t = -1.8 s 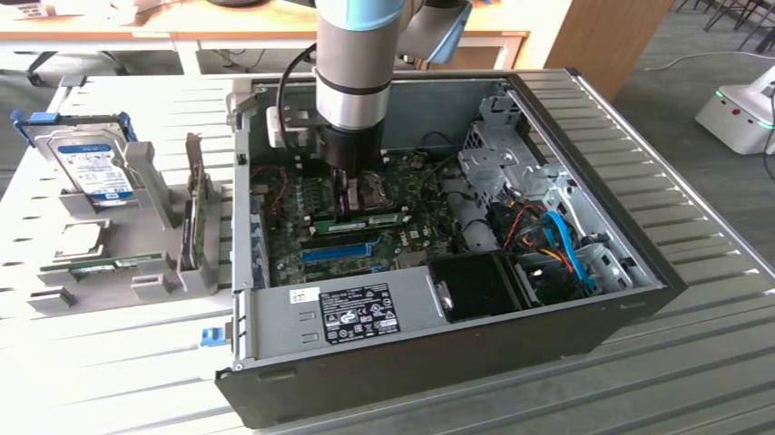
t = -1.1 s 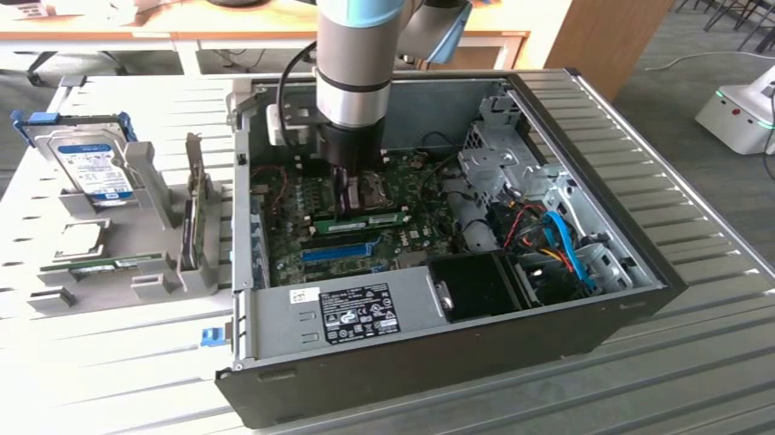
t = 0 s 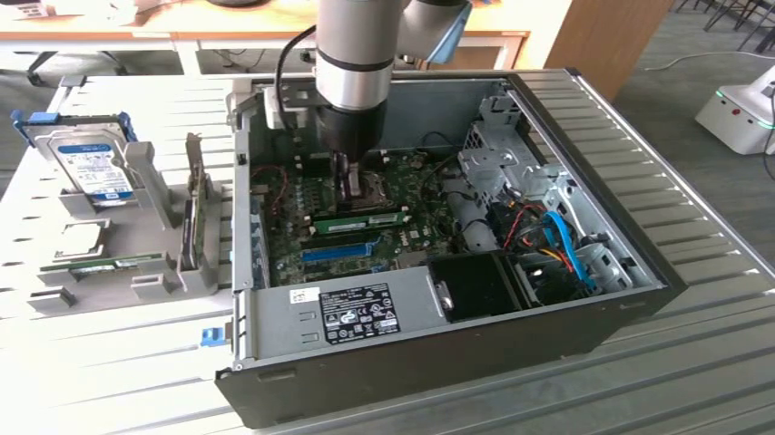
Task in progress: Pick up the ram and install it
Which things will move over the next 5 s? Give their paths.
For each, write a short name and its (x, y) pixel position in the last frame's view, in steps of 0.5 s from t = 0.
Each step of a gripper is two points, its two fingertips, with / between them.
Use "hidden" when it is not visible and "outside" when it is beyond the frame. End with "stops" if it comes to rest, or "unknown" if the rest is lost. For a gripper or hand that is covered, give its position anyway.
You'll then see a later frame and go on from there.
black robot gripper: (344, 207)/(344, 204) (345, 202)/(345, 200) (345, 197)/(345, 195) (345, 191)/(345, 189) (345, 186)/(345, 183) (345, 181)/(345, 179) (345, 177)/(345, 175) (345, 173)/(345, 170) (345, 169)/(345, 167) stops

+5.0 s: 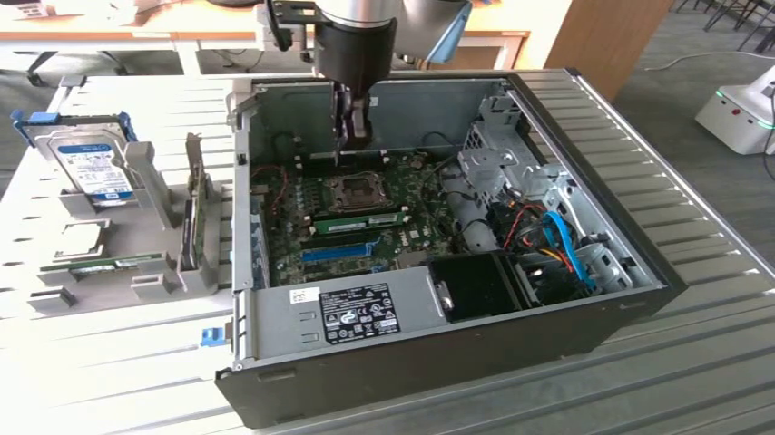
black robot gripper: (345, 164)/(345, 162) (350, 164)/(350, 162) (357, 164)/(357, 161) (365, 163)/(365, 161) (373, 163)/(373, 161) (378, 162)/(378, 160) stops

